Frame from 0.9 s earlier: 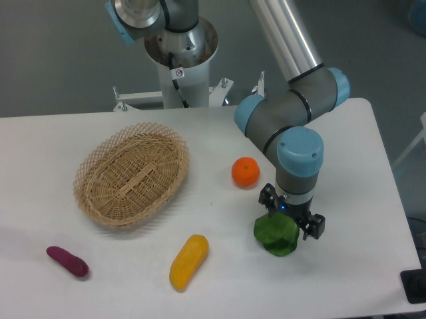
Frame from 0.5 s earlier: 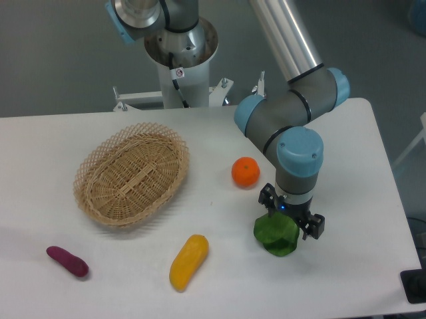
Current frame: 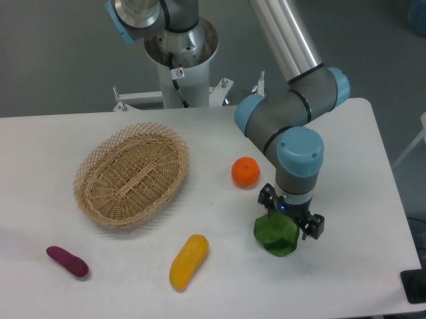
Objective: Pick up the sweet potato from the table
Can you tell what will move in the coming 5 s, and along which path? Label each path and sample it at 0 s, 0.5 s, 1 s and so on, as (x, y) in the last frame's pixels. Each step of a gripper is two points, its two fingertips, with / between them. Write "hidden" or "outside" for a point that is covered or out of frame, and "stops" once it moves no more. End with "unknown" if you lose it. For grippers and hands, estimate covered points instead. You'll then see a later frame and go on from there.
purple sweet potato: (67, 261) (67, 261) (67, 261) (67, 261) (67, 261) (67, 261) (67, 261) (67, 261) (71, 260) (67, 263) (92, 269)
gripper: (305, 236)/(273, 215) (291, 242)/(259, 222) (260, 256)/(227, 235) (208, 276)/(171, 259) (155, 279)/(115, 267) (118, 270)/(77, 265) (100, 264)/(60, 263) (96, 266)/(56, 267) (86, 270)/(65, 271) (77, 271)/(64, 272) (86, 285)/(72, 285)

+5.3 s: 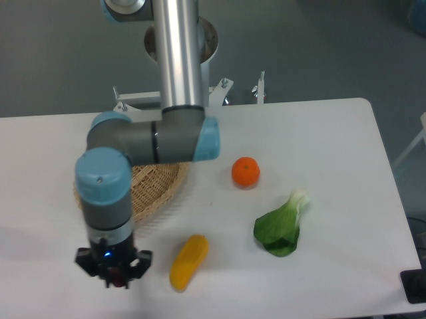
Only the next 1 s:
purple sweet potato: (115, 274) (180, 259) (235, 239)
gripper: (122, 286)/(108, 286) (192, 272)/(179, 270) (243, 246)/(230, 242)

